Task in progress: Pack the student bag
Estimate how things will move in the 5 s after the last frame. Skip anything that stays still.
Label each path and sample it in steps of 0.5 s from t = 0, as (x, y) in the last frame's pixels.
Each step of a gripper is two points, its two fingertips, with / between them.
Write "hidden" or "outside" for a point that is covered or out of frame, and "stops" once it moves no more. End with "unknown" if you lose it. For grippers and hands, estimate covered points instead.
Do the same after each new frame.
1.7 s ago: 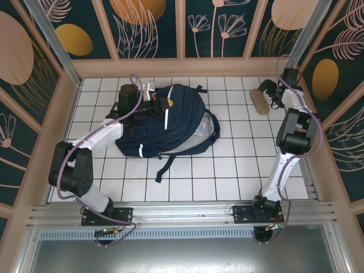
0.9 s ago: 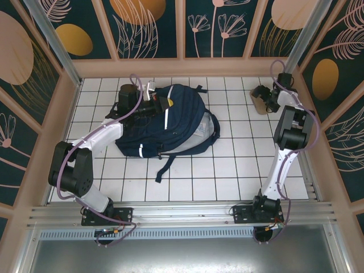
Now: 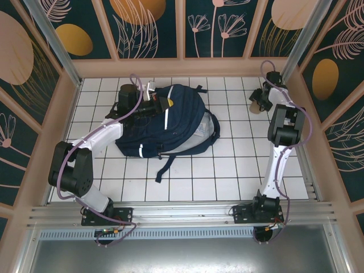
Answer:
navy blue backpack: (166, 122) (166, 121) (166, 122) (164, 123) (162, 123) (160, 124) (162, 131) (175, 137) (178, 138) (180, 136) (179, 131)
tan glasses case: (258, 101) (242, 97) (221, 106) (200, 119) hidden hidden hidden hidden hidden hidden hidden
robot's left gripper: (171, 103)/(171, 103) (171, 102)/(171, 101) (166, 99)/(166, 99) (165, 100)/(165, 100) (158, 96)/(158, 96) (155, 97)/(155, 96) (178, 113)/(178, 112) (202, 136)/(204, 137) (153, 136)/(163, 136) (145, 163)/(146, 162) (147, 137)/(149, 135)
robot's right gripper: (253, 100)/(263, 106) (251, 103)/(259, 109) (216, 103)/(223, 108) (193, 120)/(199, 123) (157, 112)/(167, 119) (164, 114)/(178, 120) (214, 108)/(228, 115) (217, 112)/(230, 119) (215, 112)/(227, 119) (222, 119)/(231, 124) (222, 137)/(231, 142)

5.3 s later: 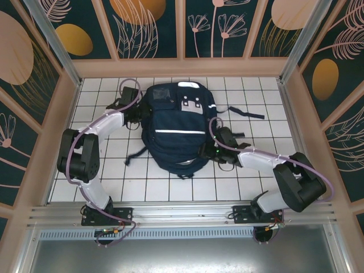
robot's left gripper: (144, 115)/(148, 113) (147, 112)/(155, 109) (164, 141)/(172, 141) (145, 148)/(154, 146) (137, 137)/(147, 135) (138, 158)/(147, 153) (140, 168)/(147, 161) (139, 165)/(145, 157) (140, 166)/(144, 160) (140, 172)/(145, 164) (143, 167)/(146, 165)
robot's right gripper: (202, 151)/(212, 155) (219, 131)/(227, 136) (223, 133)/(231, 139) (216, 130)/(222, 133) (203, 145)/(205, 145) (202, 144)/(212, 144) (204, 154)/(212, 152) (197, 149)/(201, 147) (199, 148)/(199, 148) (200, 147)/(204, 145) (203, 141)/(209, 139)

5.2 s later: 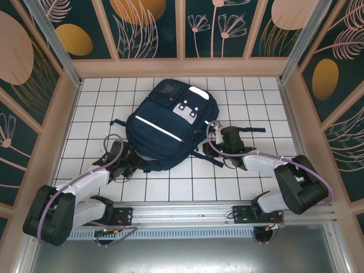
robot's left gripper: (139, 163)/(139, 163) (136, 151)/(136, 151) (136, 149)/(136, 149) (136, 149)/(136, 149) (137, 153)/(137, 153) (138, 155)/(138, 155) (138, 155)/(138, 155) (137, 149)/(137, 148) (137, 140)/(137, 139) (137, 140)/(137, 139) (136, 143)/(137, 143)
robot's right gripper: (204, 146)/(210, 145) (196, 149)/(202, 147) (190, 150)/(197, 148) (194, 149)/(195, 149) (188, 156)/(188, 156) (168, 157)/(168, 157) (156, 161)/(156, 160) (199, 151)/(206, 149) (196, 153)/(204, 149) (191, 147)/(193, 146) (194, 146)/(194, 146)

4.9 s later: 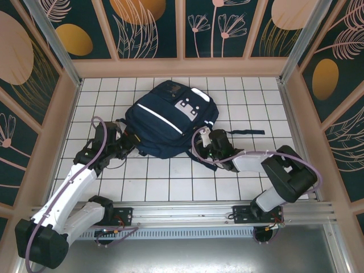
navy blue backpack: (171, 120) (170, 123) (169, 125) (168, 125) (168, 126) (167, 126) (168, 126) (173, 126) stops
robot's left gripper: (137, 141)/(137, 141) (137, 148)/(137, 148) (136, 151)/(136, 151) (135, 152)/(136, 151) (135, 152)/(136, 151) (130, 153)/(135, 149) (123, 147)/(133, 140) (132, 146)/(137, 142) (141, 156)/(143, 153) stops
robot's right gripper: (194, 146)/(194, 146) (188, 153)/(188, 153) (173, 161)/(173, 161) (165, 163)/(166, 163) (154, 167)/(154, 167) (150, 166)/(150, 166) (159, 166)/(160, 166) (182, 159)/(182, 159) (182, 162)/(182, 162) (173, 170)/(173, 170) (160, 172)/(160, 172)

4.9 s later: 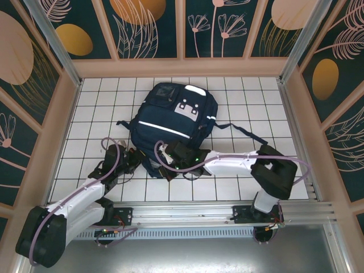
navy blue backpack: (172, 127) (173, 127) (177, 127) (179, 125) (180, 124) (183, 122) (188, 119) (188, 121) (190, 123) (191, 126) (192, 129)
robot's left gripper: (144, 155)/(144, 155) (137, 150)/(143, 145) (137, 146)/(146, 140) (156, 150)/(159, 148) (159, 149)/(160, 148) (153, 143)/(162, 137) (155, 143)/(163, 138) (168, 146)/(171, 144) (168, 144)/(171, 142) (167, 143)/(170, 141) (160, 144)/(166, 141)
robot's right gripper: (162, 172)/(162, 171) (164, 170)/(164, 170) (185, 165)/(185, 165) (198, 161)/(198, 161) (181, 169)/(181, 169) (180, 168)/(180, 168) (211, 154)/(211, 154) (208, 159)/(208, 159) (195, 168)/(195, 168) (190, 172)/(190, 172) (179, 176)/(184, 173)

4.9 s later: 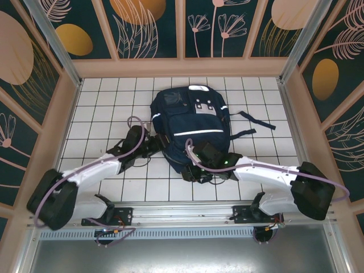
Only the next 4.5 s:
robot's left gripper: (161, 144)/(167, 141) (167, 165)/(174, 164) (180, 169)/(188, 168) (184, 171)/(192, 171) (179, 170)/(187, 171) (182, 171)/(189, 172) (182, 171)/(190, 171) (184, 171)/(191, 171) (187, 170)/(194, 171) (188, 168)/(189, 168)
robot's right gripper: (183, 175)/(186, 173) (184, 169)/(191, 165) (197, 160)/(204, 159) (204, 158)/(210, 158) (214, 166)/(219, 169) (213, 172)/(218, 177) (213, 172)/(213, 172) (211, 167)/(211, 167) stops

